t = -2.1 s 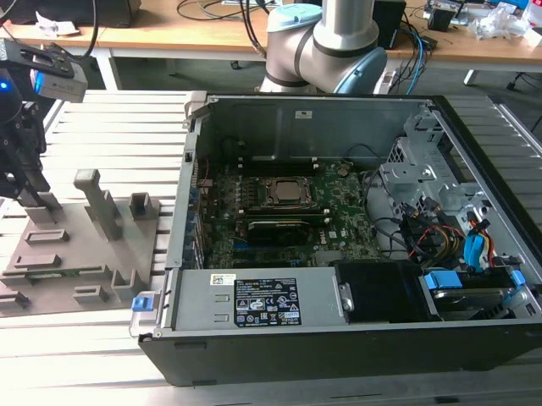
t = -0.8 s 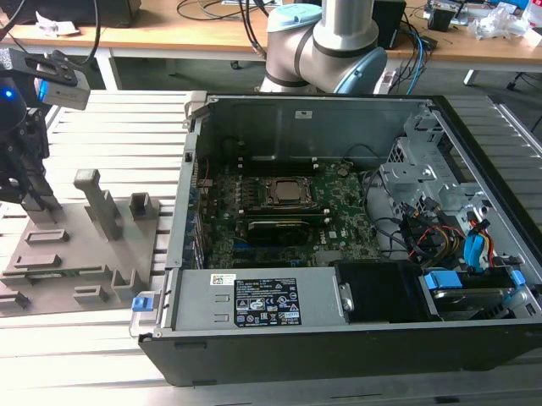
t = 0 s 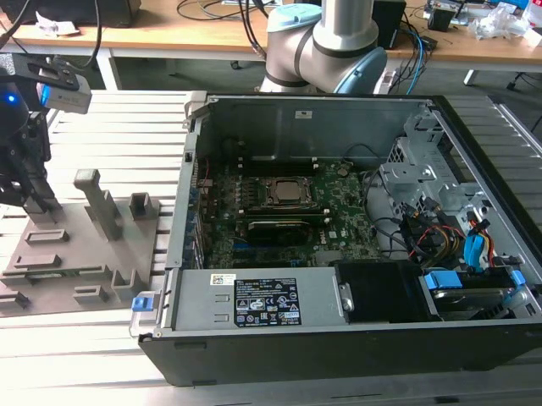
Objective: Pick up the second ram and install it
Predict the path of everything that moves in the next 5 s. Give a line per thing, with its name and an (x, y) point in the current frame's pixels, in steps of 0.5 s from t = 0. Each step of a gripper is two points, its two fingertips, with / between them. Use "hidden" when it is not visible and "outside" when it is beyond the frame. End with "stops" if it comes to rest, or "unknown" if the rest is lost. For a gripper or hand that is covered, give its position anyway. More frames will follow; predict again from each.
gripper: (50, 209)/(44, 222) (51, 210)/(45, 223) (51, 211)/(46, 224) (52, 213)/(46, 225) (53, 214)/(48, 227) (54, 216)/(49, 229) (56, 217)/(50, 230) (57, 219)/(51, 232) (58, 221)/(52, 233) stops

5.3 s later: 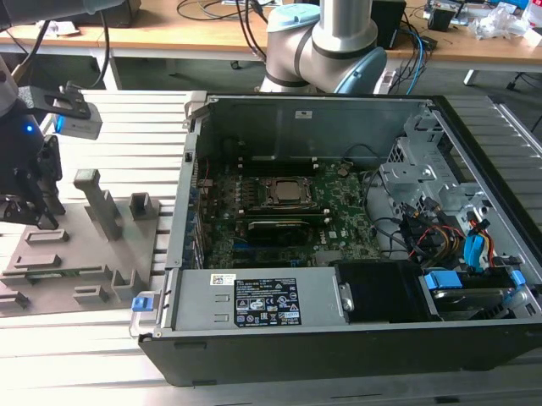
gripper: (60, 224)/(55, 237) (61, 226)/(56, 238) (63, 228)/(57, 240) (64, 229)/(59, 241) (64, 230)/(59, 243) (65, 231)/(60, 244) (66, 233)/(61, 245) (67, 234)/(62, 246) (68, 235)/(63, 248) stops

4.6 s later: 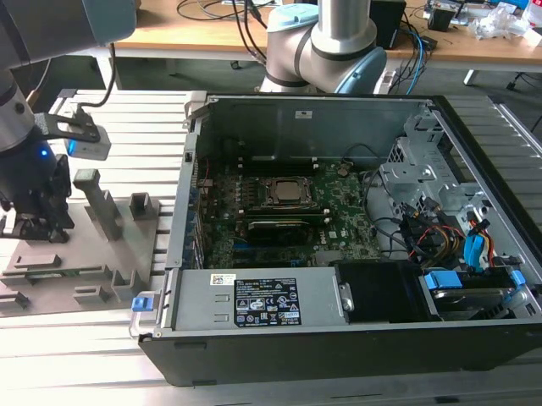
gripper: (69, 237)/(64, 249) (70, 239)/(65, 251) (71, 240)/(67, 252) (72, 241)/(67, 253) (73, 242)/(68, 255) (74, 243)/(69, 255) (75, 245)/(70, 257) (76, 246)/(71, 259) (77, 248)/(72, 260) stops

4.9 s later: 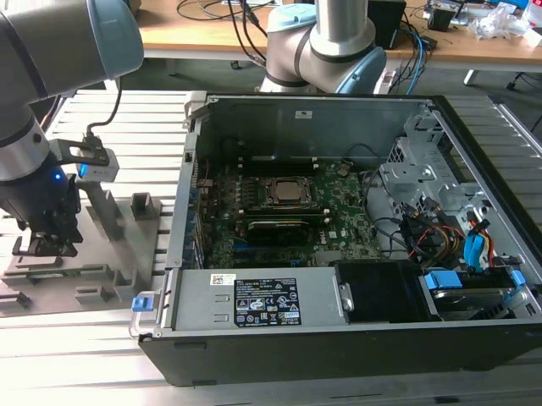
gripper: (78, 250)/(74, 262) (77, 256)/(72, 268) (67, 270)/(62, 283) (64, 274)/(59, 286) (65, 275)/(61, 288) (63, 281)/(62, 283) (63, 281)/(63, 283) (63, 281)/(63, 283) (64, 281)/(63, 283) (62, 280)/(62, 282) (60, 277)/(59, 279)

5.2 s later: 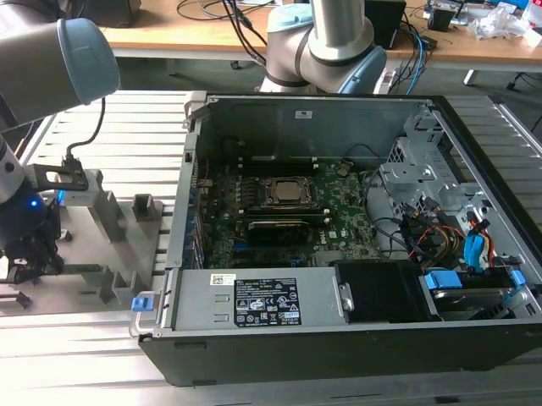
green RAM stick: (50, 270) (49, 268) (48, 267) (47, 265) (46, 263) (45, 262) (43, 259) (40, 255) (37, 250) (34, 247) (31, 243)
gripper: (60, 277)/(59, 279) (59, 276)/(59, 278) (58, 275)/(57, 277) (57, 273)/(56, 275) (55, 271)/(54, 273) (53, 269)/(52, 271) (51, 267)/(50, 269) (46, 261)/(45, 263) (44, 259)/(43, 261) (41, 255)/(40, 257) (39, 253)/(38, 255)

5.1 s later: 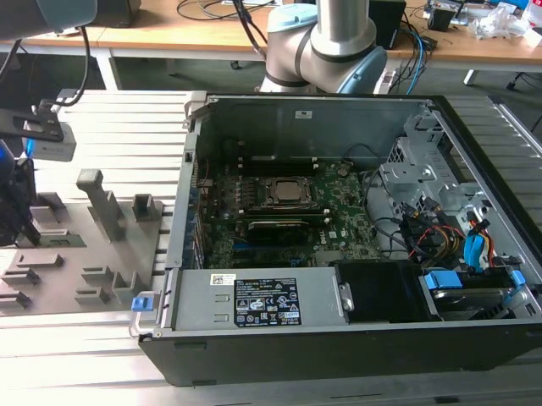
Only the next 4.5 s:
green RAM stick: (31, 242) (28, 238) (25, 234) (21, 229) (16, 222) (11, 217) (6, 210) (2, 203) (1, 193) (0, 184)
gripper: (38, 252)/(37, 254) (35, 248)/(34, 251) (32, 245)/(31, 247) (29, 241)/(28, 243) (22, 233)/(21, 236) (18, 228)/(17, 231) (14, 224)/(13, 227) (8, 217)/(6, 219) (0, 208)/outside outside

